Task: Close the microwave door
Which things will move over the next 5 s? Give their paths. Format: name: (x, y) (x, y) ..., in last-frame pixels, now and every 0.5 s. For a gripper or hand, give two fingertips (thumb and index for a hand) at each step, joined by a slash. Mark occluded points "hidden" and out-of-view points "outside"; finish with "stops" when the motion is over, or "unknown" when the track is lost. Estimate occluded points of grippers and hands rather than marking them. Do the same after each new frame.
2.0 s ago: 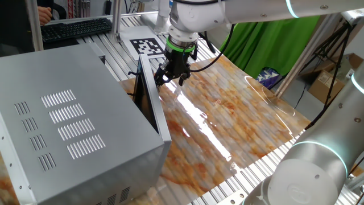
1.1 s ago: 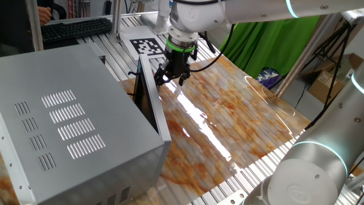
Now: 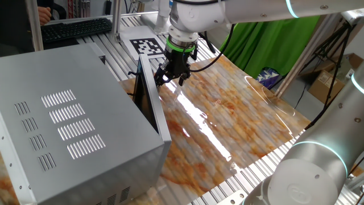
gripper: (157, 91)/(179, 84) (157, 90)/(179, 85) (162, 91)/(173, 90) (167, 90)/(167, 90) (167, 90)/(167, 90) (167, 90)/(167, 90) (167, 90)/(167, 90) (166, 86)/(166, 86) (165, 84)/(165, 84) (160, 83)/(160, 83) (155, 84)/(155, 84)

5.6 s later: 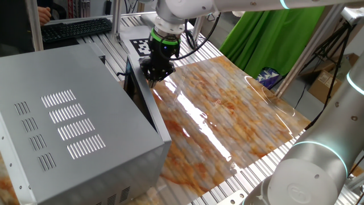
silver microwave door: (144, 113) (142, 113) (138, 113) (136, 114) stops
gripper: (149, 86)/(149, 86) (146, 87)/(146, 87) (141, 89)/(141, 89) (139, 90)/(139, 90) (136, 92)/(136, 92) stops

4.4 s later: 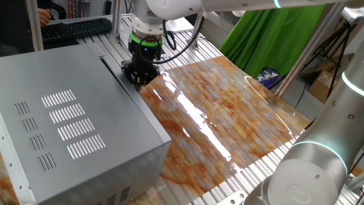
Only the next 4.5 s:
human hand: (50, 10)/(51, 17) (51, 11)/(51, 18) (51, 11)/(51, 18) (51, 11)/(51, 18) (51, 11)/(51, 18) (51, 11)/(51, 18) (51, 11)/(51, 18) (51, 11)/(51, 18) (51, 11)/(51, 18) (69, 11)/(73, 16)
gripper: (135, 91)/(135, 91) (135, 91)/(135, 91) (135, 91)/(135, 91) (135, 91)/(135, 91) (135, 91)/(135, 91) (131, 90)/(131, 90) (130, 88)/(130, 88) (131, 86)/(131, 86) (138, 87)/(138, 87) (146, 90)/(146, 90)

